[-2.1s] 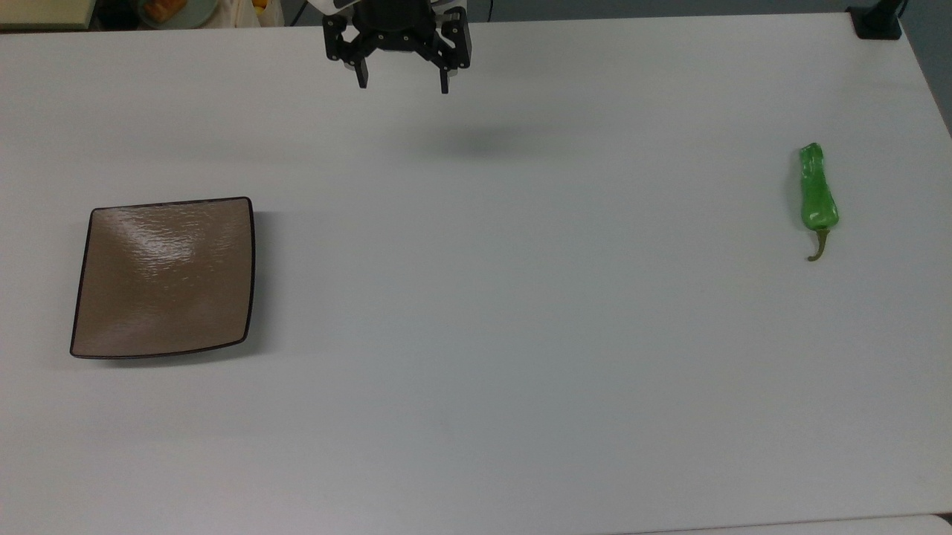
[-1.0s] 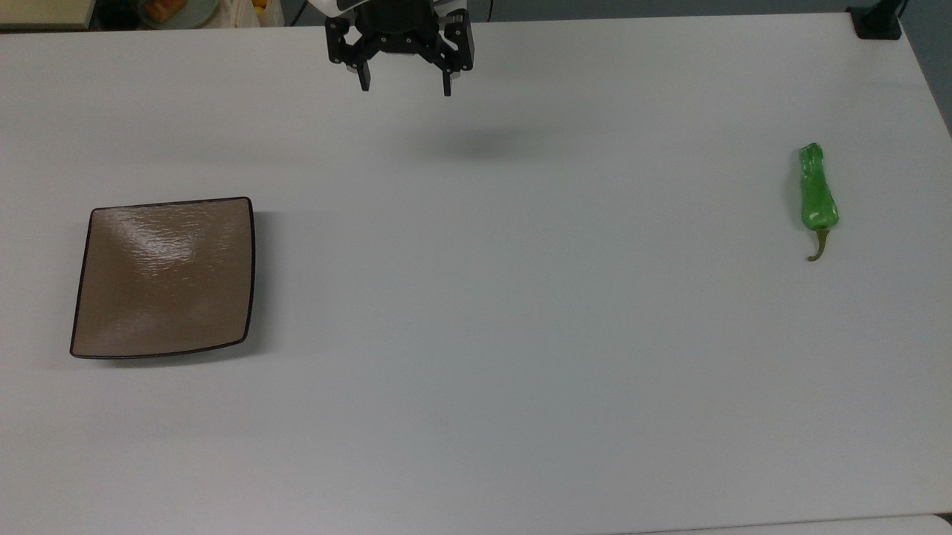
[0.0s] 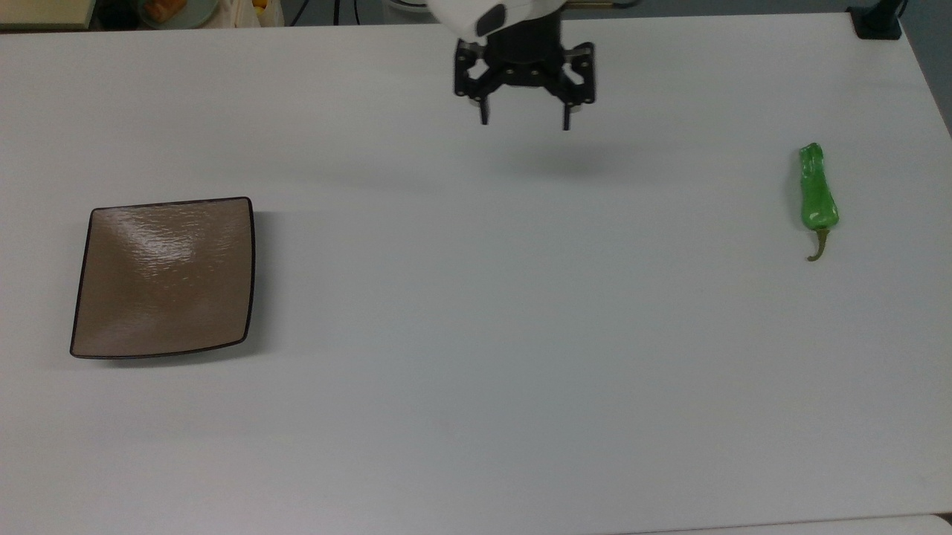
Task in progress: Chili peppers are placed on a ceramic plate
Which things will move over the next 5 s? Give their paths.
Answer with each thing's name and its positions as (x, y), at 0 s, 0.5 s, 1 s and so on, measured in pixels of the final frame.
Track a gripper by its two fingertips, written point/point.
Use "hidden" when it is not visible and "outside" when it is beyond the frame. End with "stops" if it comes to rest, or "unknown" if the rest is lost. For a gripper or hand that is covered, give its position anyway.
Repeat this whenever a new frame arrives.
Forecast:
green chili pepper: (818, 198) (818, 198) (818, 198) (818, 198) (818, 198) (819, 198) (823, 198) (840, 198) (818, 181) (724, 187) (594, 205)
gripper: (487, 120)/(561, 125) (632, 111)/(707, 111) (721, 124)/(795, 117) (768, 147)/(839, 139) (785, 174)/(854, 169) (795, 190)/(863, 184) (809, 197)/(851, 194) (829, 200)/(853, 197) (806, 182)/(831, 178) (702, 188)/(725, 184) (583, 204)/(605, 197)

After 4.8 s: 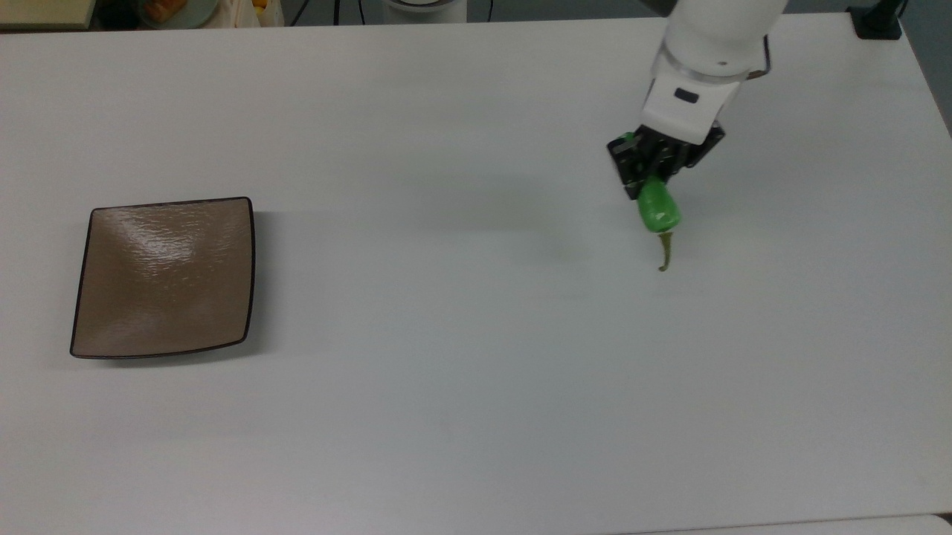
green chili pepper: (653, 195) (508, 221) (373, 238) (243, 241) (180, 247) (169, 273) (170, 285) stops
gripper: (633, 195)/(655, 189) (497, 224)/(516, 214) (354, 246)/(373, 231) (218, 250)/(240, 236) (159, 251)/(182, 239) (119, 266)/(178, 236) (142, 262)/(210, 229) (257, 203)/(330, 178) (321, 102)/(401, 88) (347, 80)/(424, 76) (333, 84)/(408, 86)

